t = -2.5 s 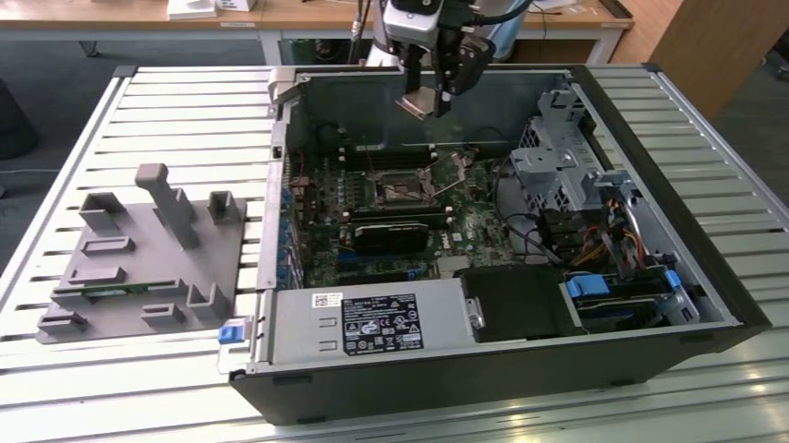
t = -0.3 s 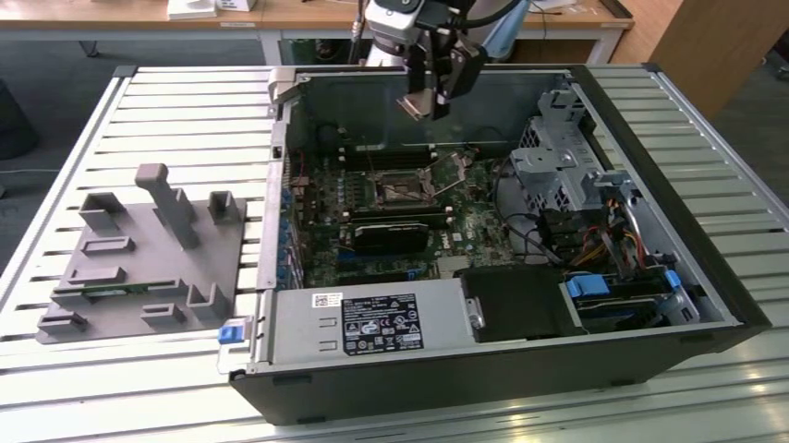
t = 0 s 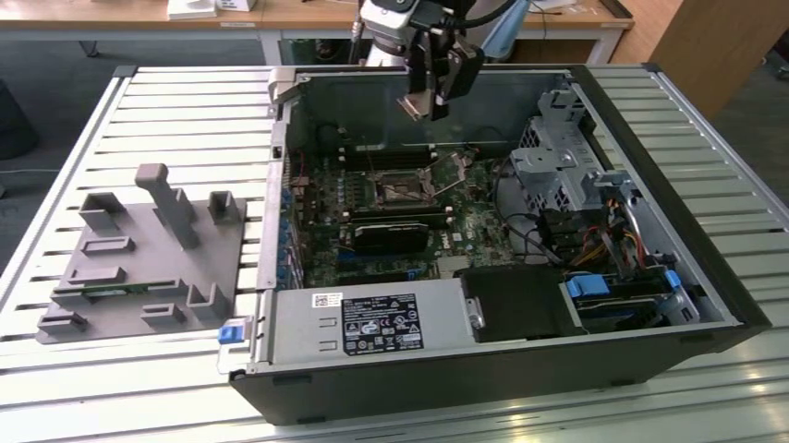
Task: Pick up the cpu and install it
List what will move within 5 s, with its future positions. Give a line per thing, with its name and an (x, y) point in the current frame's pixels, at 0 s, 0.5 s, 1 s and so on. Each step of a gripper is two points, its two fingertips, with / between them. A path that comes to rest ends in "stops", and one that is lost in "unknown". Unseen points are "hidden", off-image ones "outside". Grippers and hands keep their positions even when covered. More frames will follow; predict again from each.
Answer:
CPU in gray holder: (418, 105) (417, 105) (417, 105) (417, 106) (416, 107) (416, 108) (415, 109) (415, 113) (414, 117) (413, 121) (412, 124)
gripper: (435, 126)/(417, 104) (434, 127)/(419, 104) (433, 128)/(420, 105) (432, 129)/(422, 106) (431, 129)/(422, 106) (430, 128)/(421, 105) (430, 131)/(422, 108) (428, 136)/(422, 112) (426, 140)/(421, 116) (425, 144)/(419, 121) (425, 147)/(418, 124)

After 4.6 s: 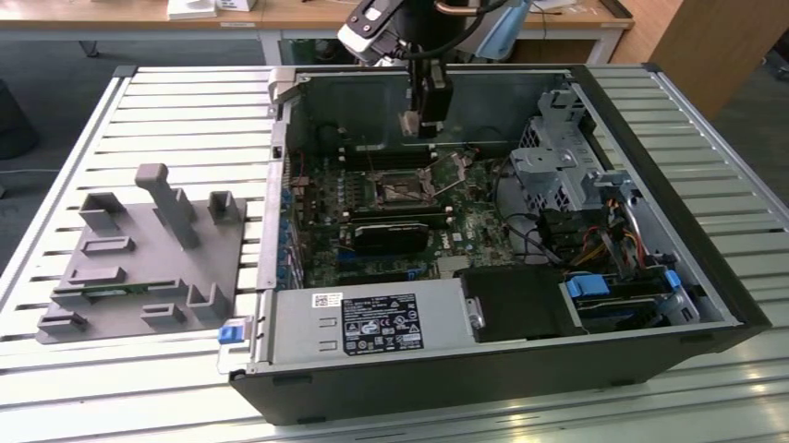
CPU in gray holder: (413, 122) (412, 124) (411, 126) (410, 129) (410, 131) (410, 134) (409, 136) (408, 138) (408, 141) stops
gripper: (425, 145)/(419, 122) (425, 147)/(418, 124) (424, 148)/(418, 125) (423, 150)/(417, 127) (422, 154)/(416, 131) (421, 157)/(415, 134) (421, 158)/(415, 135) (421, 159)/(415, 136) (420, 161)/(414, 139) stops

